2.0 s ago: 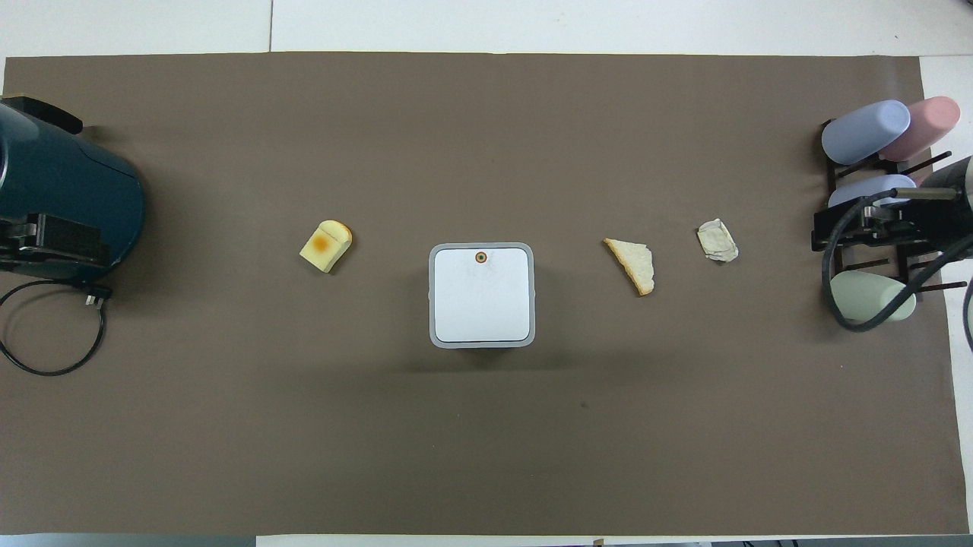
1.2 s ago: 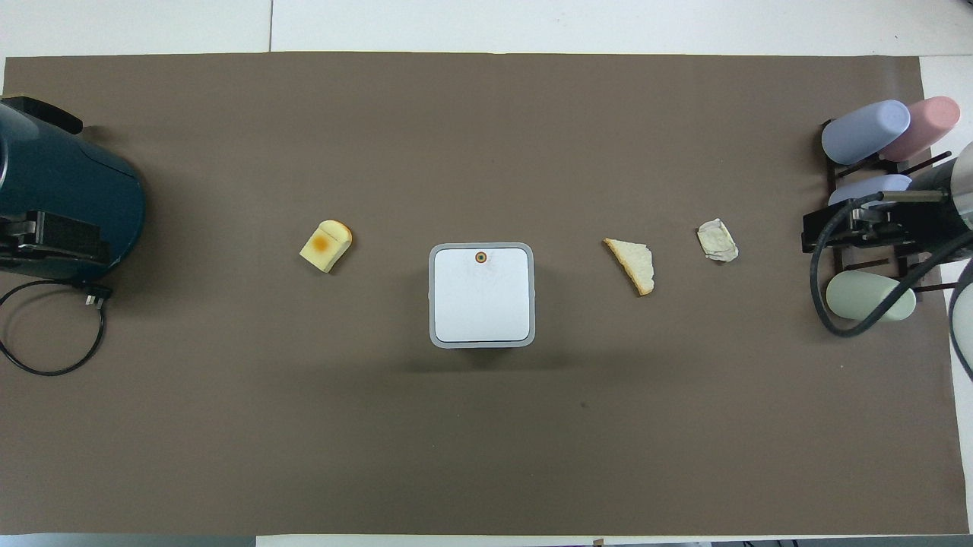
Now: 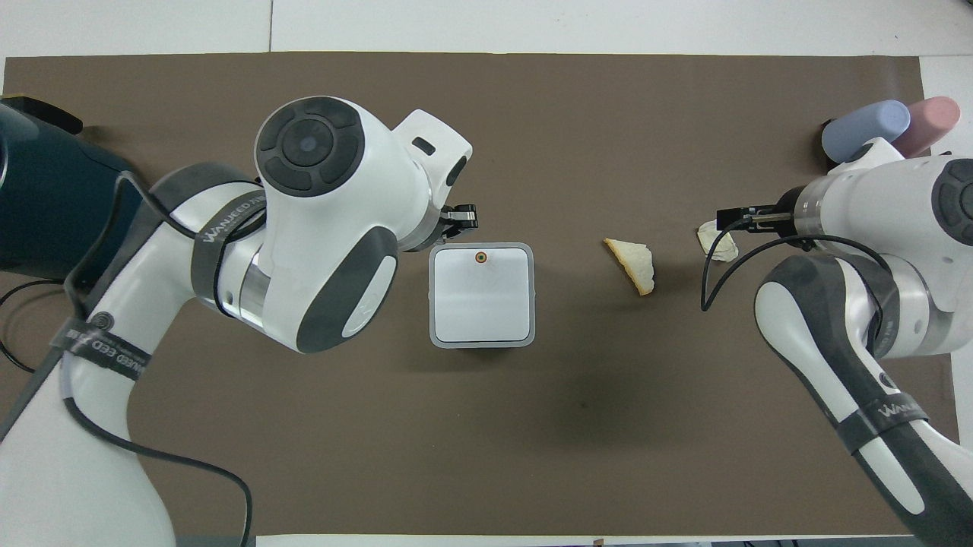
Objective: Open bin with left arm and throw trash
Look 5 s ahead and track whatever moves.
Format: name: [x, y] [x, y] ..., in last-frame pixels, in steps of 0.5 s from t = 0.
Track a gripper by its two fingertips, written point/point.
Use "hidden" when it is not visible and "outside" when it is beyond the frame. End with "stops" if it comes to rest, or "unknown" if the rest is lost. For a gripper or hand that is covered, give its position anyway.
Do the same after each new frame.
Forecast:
white bin lid: [482, 295] [482, 295] [482, 295] [482, 295] [482, 295] [482, 296] [482, 310] [482, 333] stops
crumpled paper: [718, 240] [718, 240] [718, 240] [716, 238] [713, 230] [714, 226] [715, 243] [635, 256] [489, 269] stops
robot's left gripper: [438, 232]/[436, 233] [457, 245]/[457, 245] [469, 249]/[468, 249] [473, 249]/[472, 249] [473, 250]/[472, 250] [470, 250]/[469, 250] [412, 249]/[412, 249] [307, 228]/[298, 226] [322, 238]/[270, 223] [349, 247]/[301, 229] [352, 249]/[310, 232]
robot's right gripper: [783, 220]/[723, 221] [771, 225]/[716, 242] [753, 220]/[708, 247] [726, 231]/[715, 238] [712, 222]/[710, 223] [722, 221]/[721, 221] [728, 237]/[726, 237] [593, 248]/[591, 248] [497, 259]/[495, 258] [500, 274]/[471, 265] [599, 226]/[537, 225]

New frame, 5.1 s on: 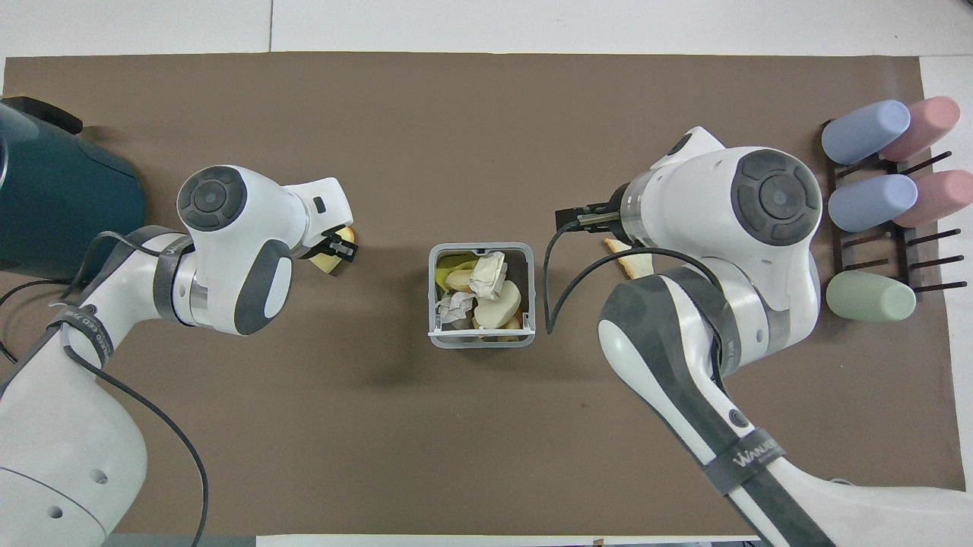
yellow bread chunk: [331, 249] [329, 246] [321, 222] [432, 244] [453, 286] [456, 293] [453, 285] stops
triangular bread slice: [632, 264] [632, 264] [632, 264] [632, 264] [629, 263] [635, 247] [642, 221] [591, 215] [515, 231] [500, 255] [500, 268]
robot's left gripper: [346, 246]/[316, 234] [330, 232]/[324, 230] [332, 193]/[326, 192] [453, 252]/[446, 250] [452, 272]/[447, 271] [462, 281]/[443, 276] [473, 282]/[426, 271] [420, 230]/[356, 227] [253, 201]/[187, 203] [164, 221]/[89, 220] [141, 254]/[61, 250]
robot's right gripper: [627, 216]/[568, 221] [669, 235]/[620, 258] [662, 250]/[619, 277] [659, 261]/[615, 286] [643, 268]/[629, 276] [641, 257]/[637, 259] [650, 231]/[645, 232] [596, 226]/[591, 226] [507, 253]/[501, 251] [507, 277]/[502, 275] [530, 286]/[483, 271]

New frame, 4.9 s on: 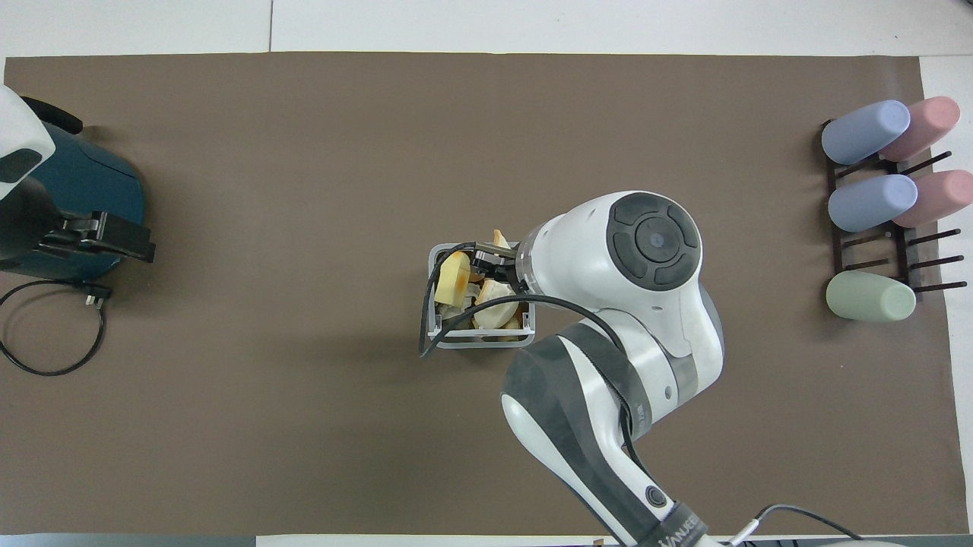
robot's left gripper: [142, 252]/[61, 248] [136, 257]/[56, 254] [128, 261]/[46, 258] stops
robot's right gripper: [527, 286]/[486, 272] [546, 280]/[487, 260] [669, 213]/[609, 205] [724, 197]/[661, 192] [768, 207]/[701, 204] [837, 215]/[761, 212] [874, 239]/[792, 235] [899, 250]/[813, 244] [893, 251]/[807, 246] [901, 256]/[815, 251] [905, 255]/[820, 252]

